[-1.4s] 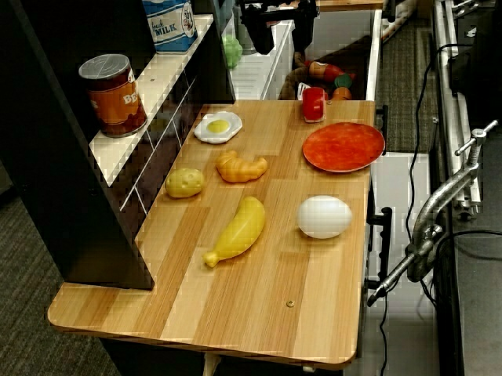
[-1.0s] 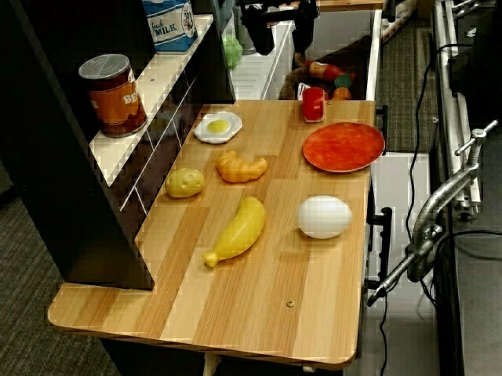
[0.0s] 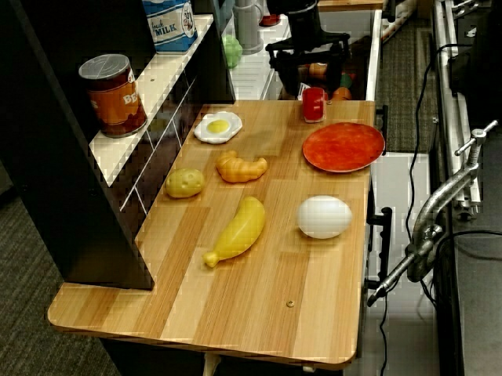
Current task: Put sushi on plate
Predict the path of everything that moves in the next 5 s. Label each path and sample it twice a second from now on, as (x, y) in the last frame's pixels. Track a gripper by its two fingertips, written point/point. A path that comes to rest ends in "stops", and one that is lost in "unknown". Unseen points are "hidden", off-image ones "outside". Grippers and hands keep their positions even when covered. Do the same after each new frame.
red and white sushi: (314, 105) (314, 105) (314, 105) (314, 105) (314, 105) (314, 105) (314, 105) (314, 104) (313, 102) (302, 88) (284, 65)
black robot gripper: (293, 95)/(332, 92) (289, 97)/(330, 91) (289, 98)/(331, 91) (295, 97)/(336, 90) (300, 96)/(342, 89) (303, 95)/(344, 90) (296, 98)/(336, 95) (295, 99)/(331, 98) (298, 101)/(329, 98) (288, 86)/(318, 83) (269, 61)/(300, 58)

